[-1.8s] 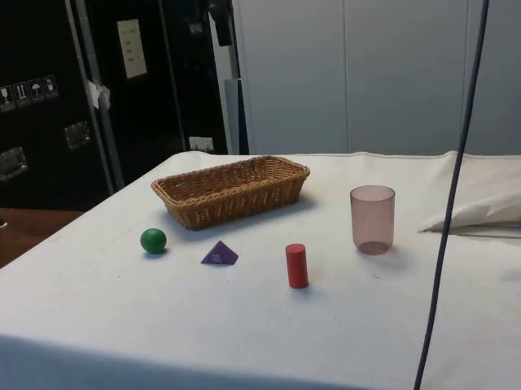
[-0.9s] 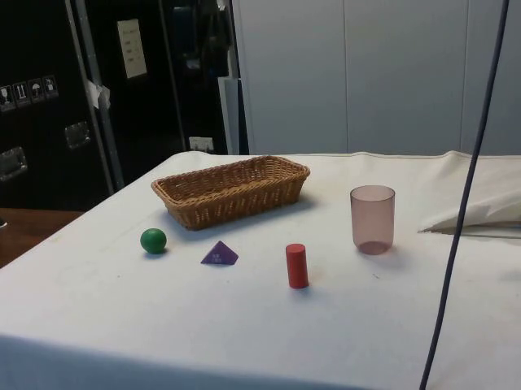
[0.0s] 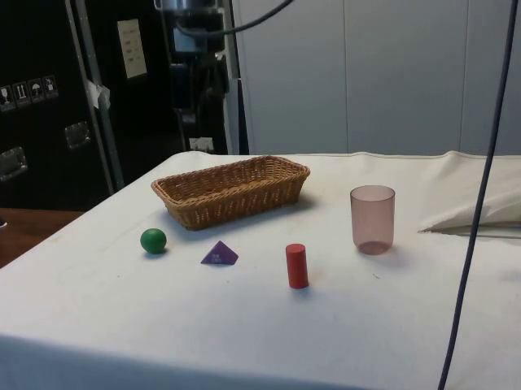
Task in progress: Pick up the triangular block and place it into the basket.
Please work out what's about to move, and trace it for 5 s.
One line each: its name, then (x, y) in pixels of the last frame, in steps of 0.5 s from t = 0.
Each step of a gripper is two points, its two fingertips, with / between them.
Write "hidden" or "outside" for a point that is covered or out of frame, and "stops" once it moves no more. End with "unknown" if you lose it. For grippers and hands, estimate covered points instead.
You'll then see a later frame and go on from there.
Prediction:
purple triangular block: (220, 254) (220, 254) (220, 254) (220, 254) (220, 254) (220, 254) (220, 254) (220, 254) (220, 254) (214, 250) (204, 234)
robot gripper: (192, 139)/(217, 122) (193, 167)/(216, 147) (194, 197)/(216, 176) (198, 216)/(219, 194) (202, 234)/(222, 210) (205, 243)/(226, 217) (206, 251)/(227, 225) (207, 259)/(227, 233) (213, 259)/(225, 243) (208, 252)/(217, 242) (198, 237)/(207, 226)

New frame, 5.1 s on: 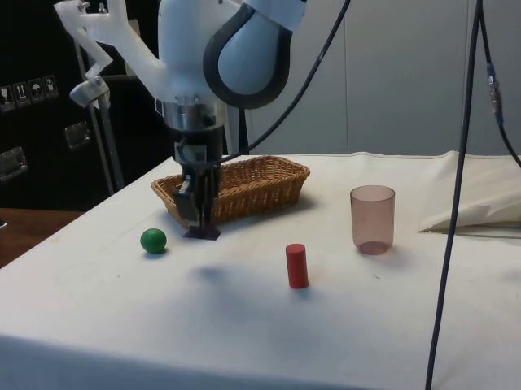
purple triangular block: (202, 231) (194, 213) (190, 186) (187, 163) (196, 156) (209, 158) (222, 166) (230, 176) (235, 185) stops
robot gripper: (196, 233)/(205, 223) (189, 215)/(198, 205) (183, 188)/(192, 179) (180, 164)/(190, 156) (190, 157)/(199, 150) (204, 158)/(212, 152) (217, 167)/(226, 161) (224, 177)/(233, 171) (229, 187)/(239, 180) (221, 179)/(235, 168) (212, 171)/(232, 157)

